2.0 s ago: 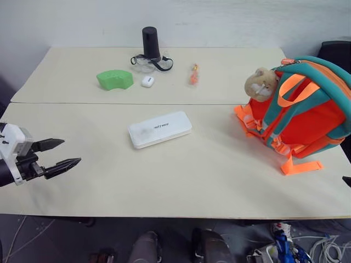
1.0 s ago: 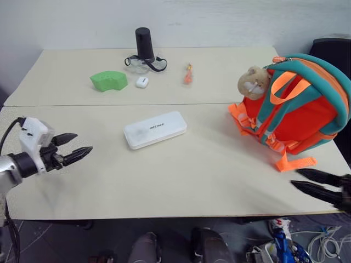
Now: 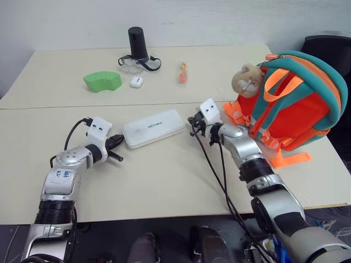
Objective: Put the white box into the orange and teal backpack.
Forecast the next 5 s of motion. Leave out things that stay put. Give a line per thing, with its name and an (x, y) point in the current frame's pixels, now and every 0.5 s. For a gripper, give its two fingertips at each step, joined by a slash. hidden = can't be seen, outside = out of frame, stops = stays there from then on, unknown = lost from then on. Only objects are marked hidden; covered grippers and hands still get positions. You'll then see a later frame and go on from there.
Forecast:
white box: (154, 129) (153, 130) (153, 129) (152, 131) (149, 135) (150, 135) (150, 135) (153, 130) (155, 127) (157, 117) (166, 128)
left gripper: (123, 136)/(124, 138) (122, 137)/(123, 139) (121, 134)/(123, 137) (120, 134)/(122, 136) (117, 133)/(118, 136) (107, 136)/(112, 141) (125, 133)/(129, 131) (140, 132)/(145, 131) (143, 128)/(148, 126) (138, 121)/(143, 118) (146, 133)/(152, 130)
right gripper: (188, 119)/(191, 118) (180, 129)/(182, 127) (189, 117)/(192, 115) (186, 126)/(189, 124) (181, 135)/(183, 133) (190, 131)/(192, 129) (184, 133)/(186, 131) (185, 136)/(187, 134) (199, 139)/(204, 136) (233, 139)/(244, 133) (265, 127)/(291, 119)

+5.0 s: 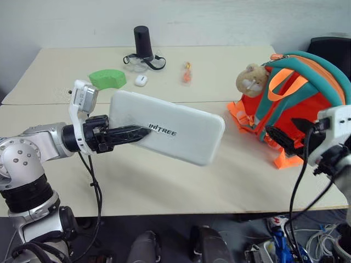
white box: (166, 128) (160, 119) (132, 89) (162, 84) (174, 86) (191, 90) (205, 106) (241, 124) hidden hidden hidden
orange and teal backpack: (296, 103) (297, 100) (288, 108) (269, 139) (271, 144) (272, 142) (271, 141) (276, 141) (277, 142) (273, 141) (271, 141)
beige plush keychain: (252, 81) (253, 73) (243, 95) (224, 133) (227, 138) (224, 134) (220, 129) (226, 130) (226, 136) (218, 141) (216, 119)
left gripper: (146, 133)/(152, 130) (141, 126)/(147, 123) (120, 98)/(124, 94) (146, 93)/(152, 90) (160, 96)/(166, 93) (175, 100)/(180, 98) (188, 114)/(193, 112) (227, 125)/(231, 125) (233, 126)/(237, 138) (220, 119)/(222, 150) (204, 107)/(207, 137)
right gripper: (265, 127)/(291, 119) (247, 102)/(271, 101) (243, 130)/(261, 125) (254, 175)/(269, 163) (250, 185)/(264, 172) (250, 182)/(264, 169) (246, 176)/(261, 165) (240, 173)/(255, 163) (236, 172)/(250, 163) (231, 172)/(246, 162) (222, 173)/(237, 164)

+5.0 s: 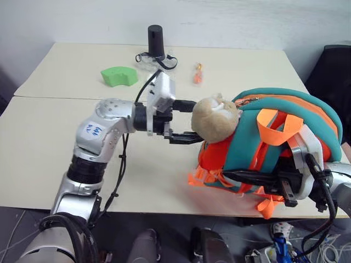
orange and teal backpack: (271, 141) (270, 144) (269, 144) (269, 146) (264, 142) (255, 134) (247, 125) (250, 125) (259, 128) (248, 121) (245, 119)
beige plush keychain: (216, 119) (204, 115) (209, 106) (209, 99) (202, 71) (181, 111) (172, 147) (180, 141) (191, 128) (161, 129) (173, 156)
left gripper: (204, 107)/(207, 137) (182, 91)/(183, 121) (197, 93)/(202, 121) (206, 80)/(211, 106) (199, 55)/(203, 69) (177, 97)/(182, 109) (165, 133)/(172, 145) (174, 127)/(180, 138) (187, 116)/(192, 125) (156, 116)/(162, 126) (168, 142)/(173, 153)
right gripper: (222, 173)/(237, 164) (221, 179)/(236, 169) (222, 181)/(237, 171) (224, 185)/(239, 175) (227, 179)/(241, 170) (240, 159)/(253, 152) (248, 143)/(259, 139) (243, 145)/(254, 140) (237, 153)/(250, 147) (245, 146)/(257, 140) (236, 142)/(248, 138)

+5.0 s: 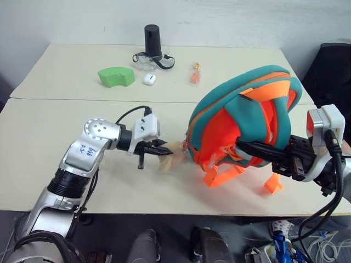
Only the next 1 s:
orange and teal backpack: (245, 119) (243, 119) (252, 125)
left gripper: (168, 142)/(173, 153) (169, 141)/(175, 150) (150, 127)/(154, 150)
right gripper: (236, 142)/(248, 138) (234, 146)/(246, 140) (254, 163)/(271, 144)

